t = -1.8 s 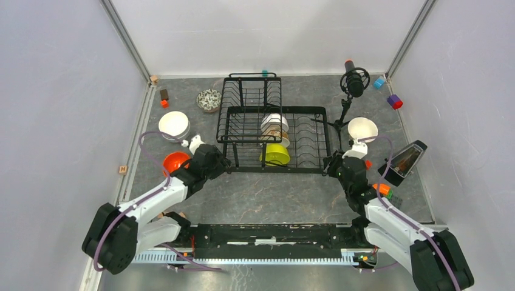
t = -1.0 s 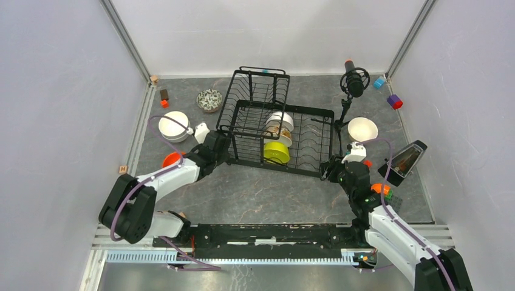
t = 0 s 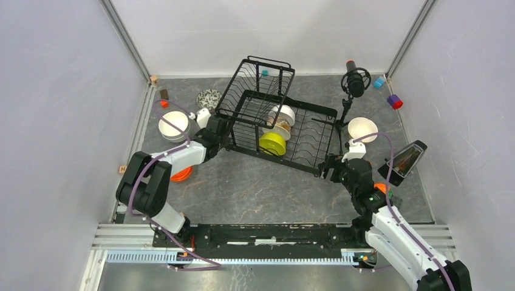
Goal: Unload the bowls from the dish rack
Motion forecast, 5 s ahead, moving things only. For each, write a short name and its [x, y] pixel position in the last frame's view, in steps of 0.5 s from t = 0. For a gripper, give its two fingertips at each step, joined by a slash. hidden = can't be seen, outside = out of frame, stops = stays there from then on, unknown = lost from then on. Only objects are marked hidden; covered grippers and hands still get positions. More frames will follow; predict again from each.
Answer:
lime green bowl: [272, 144] [272, 144] [272, 144] [272, 144] [270, 145] [264, 146] stops
robot's left gripper: [222, 140]/[226, 137] [217, 141]/[228, 132] [212, 151]/[224, 141] [206, 159]/[216, 149] [204, 165]/[215, 156] [206, 167]/[217, 158] [210, 166]/[219, 158] [211, 166]/[221, 158] [213, 168]/[223, 160] [216, 166]/[226, 157] [224, 157]/[233, 148]
robot's right gripper: [319, 165]/[338, 165] [319, 167]/[338, 167] [320, 167]/[339, 166] [320, 164]/[338, 164] [318, 165]/[324, 166] [308, 172]/[313, 172] [314, 164]/[333, 163] [322, 153]/[338, 156] [321, 156]/[325, 157] [319, 165]/[319, 165] [315, 168]/[315, 168]

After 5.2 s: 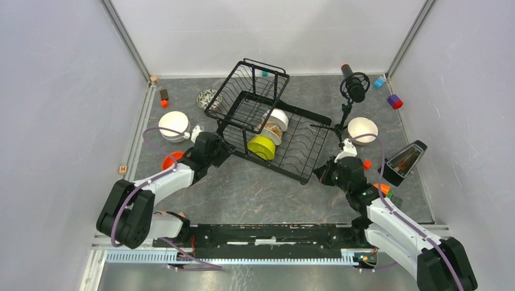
black wire dish rack: [265, 125] [266, 120] [267, 117] [269, 114] [270, 111] [270, 111] [270, 111] [270, 111] [270, 111] [269, 113] [262, 120]
lime green bowl: [262, 147] [263, 142] [264, 139] [265, 135] [266, 133] [266, 133] [266, 133] [266, 133] [266, 133] [265, 135] [259, 143]
brown patterned bowl: [270, 133] [271, 128] [272, 125] [273, 122] [274, 119] [274, 119] [274, 119] [274, 119] [274, 119] [273, 121] [267, 129]
small white bowl: [276, 120] [278, 115] [278, 112] [279, 109] [280, 107] [280, 107] [280, 107] [280, 107] [280, 107] [279, 109] [273, 116]
robot's left gripper: [227, 155]/[235, 147] [233, 145]/[236, 141] [235, 137]/[238, 133] [237, 132]/[240, 129] [232, 132]/[242, 124] [217, 143]/[229, 134] [195, 144]/[211, 137] [196, 150]/[213, 144] [198, 150]/[214, 145] [198, 150]/[214, 144] [205, 150]/[219, 144]
robot's right gripper: [314, 170]/[314, 170] [314, 176]/[314, 176] [312, 172]/[319, 172] [315, 165]/[329, 163] [309, 158]/[322, 155] [288, 146]/[300, 139] [290, 126]/[301, 120] [308, 125]/[323, 123] [314, 140]/[326, 142] [315, 147]/[318, 148] [309, 155]/[313, 157]

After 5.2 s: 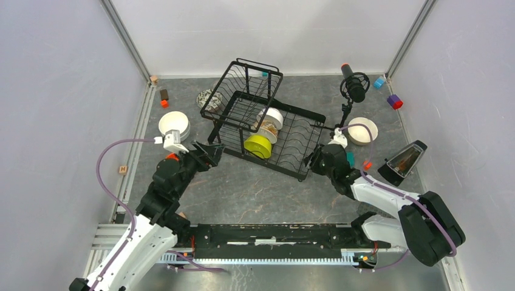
black wire dish rack: [260, 123] [260, 123] [260, 122] [260, 121] [260, 121] [261, 121] [263, 119] [265, 113] stops
lime green bowl: [257, 146] [257, 146] [258, 145] [259, 144] [259, 144] [259, 145] [258, 141] [257, 135] stops
brown patterned bowl: [265, 132] [265, 132] [265, 131] [265, 129] [266, 129] [266, 131] [268, 128] [268, 123] stops
small white bowl: [270, 118] [270, 118] [271, 117] [272, 116] [272, 116] [273, 117] [276, 116] [278, 113] stops
robot's left gripper: [210, 148]/[224, 144] [236, 154]/[252, 155] [243, 133]/[248, 134] [242, 130]/[245, 130] [243, 131]/[246, 131] [243, 131]/[245, 131] [241, 125]/[244, 125] [239, 116]/[241, 116] [237, 114]/[241, 114] [219, 125]/[239, 120] [212, 144]/[232, 138]
robot's right gripper: [305, 159]/[312, 161] [304, 162]/[314, 164] [306, 163]/[314, 164] [314, 154]/[328, 156] [319, 134]/[328, 136] [321, 138]/[321, 138] [320, 145]/[320, 145] [313, 148]/[313, 148] [309, 150]/[309, 150] [309, 159]/[316, 160] [311, 155]/[325, 154]

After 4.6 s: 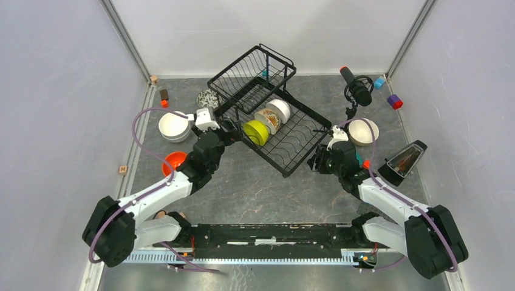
lime green bowl: [256, 133] [256, 133] [256, 133] [256, 133] [256, 133] [256, 133] [256, 133] [255, 132] [250, 133] [245, 134] [242, 135]
brown patterned bowl: [268, 121] [268, 121] [268, 121] [268, 121] [268, 121] [268, 121] [268, 121] [267, 121] [263, 122] [259, 124] [257, 126]
small white bowl: [278, 111] [278, 111] [278, 111] [278, 111] [278, 111] [278, 111] [278, 111] [278, 111] [275, 113] [272, 116] [270, 118]
robot's left gripper: [218, 126]/[239, 121] [207, 147]/[227, 140] [213, 159]/[232, 153] [239, 173]/[258, 171] [251, 175]/[269, 169] [257, 165]/[272, 157] [262, 160]/[279, 152] [264, 159]/[273, 155] [257, 159]/[265, 156] [245, 163]/[251, 161] [233, 167]/[248, 162]
robot's right gripper: [309, 161]/[317, 161] [312, 153]/[326, 152] [310, 144]/[324, 142] [301, 150]/[316, 145] [307, 152]/[322, 149] [303, 160]/[317, 156] [303, 165]/[317, 159] [302, 166]/[316, 161] [302, 164]/[316, 158] [300, 159]/[315, 155] [291, 152]/[306, 146]

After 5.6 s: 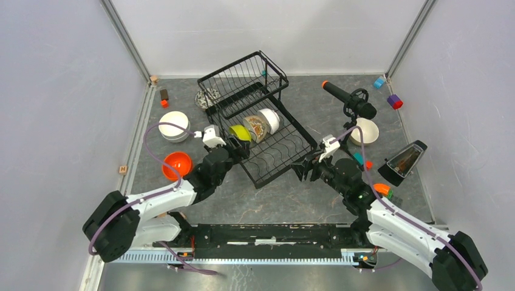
lime green bowl: [239, 137] [239, 137] [239, 137] [241, 136] [241, 138] [242, 139] [244, 139] [244, 138] [250, 150] [242, 172] [224, 185]
robot's left gripper: [233, 147]/[248, 141] [235, 143]/[248, 138] [244, 138]/[249, 136] [246, 135]/[247, 135] [245, 137]/[246, 136] [245, 139]/[245, 139] [249, 136]/[249, 136] [248, 136]/[248, 136] [250, 144]/[250, 144] [248, 170]/[248, 170] [233, 184]/[234, 184]
robot's right gripper: [291, 164]/[304, 157] [291, 168]/[303, 160] [292, 169]/[304, 161] [293, 172]/[305, 165] [294, 175]/[306, 167] [295, 176]/[307, 167] [294, 178]/[307, 170] [295, 178]/[307, 170] [295, 176]/[307, 167] [298, 176]/[315, 166] [302, 177]/[321, 168]

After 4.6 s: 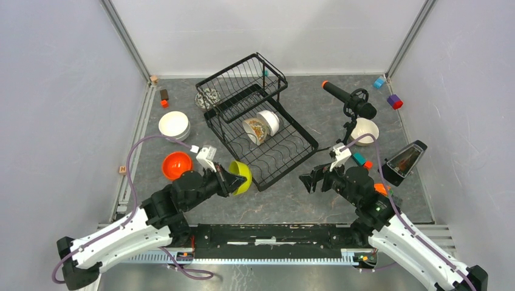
lime green bowl: [239, 178] [223, 188] [227, 197] [252, 206] [270, 214] [274, 217] [275, 217] [275, 218] [288, 213] [304, 195] [316, 182]
robot's left gripper: [245, 177]/[245, 177] [231, 185]/[232, 185] [240, 198]/[240, 198] [258, 222]/[258, 222] [275, 233]/[275, 233] [277, 234]/[277, 234] [277, 235]/[277, 235] [281, 235]/[281, 235] [281, 227]/[284, 242] [281, 211]/[289, 232] [273, 197]/[288, 215]
robot's right gripper: [300, 176]/[318, 167] [303, 178]/[321, 170] [297, 185]/[314, 175] [287, 187]/[299, 174] [284, 199]/[295, 183] [282, 211]/[290, 197] [283, 210]/[288, 202] [283, 207]/[283, 207] [295, 203]/[295, 203] [316, 187]/[316, 187] [332, 176]/[332, 176]

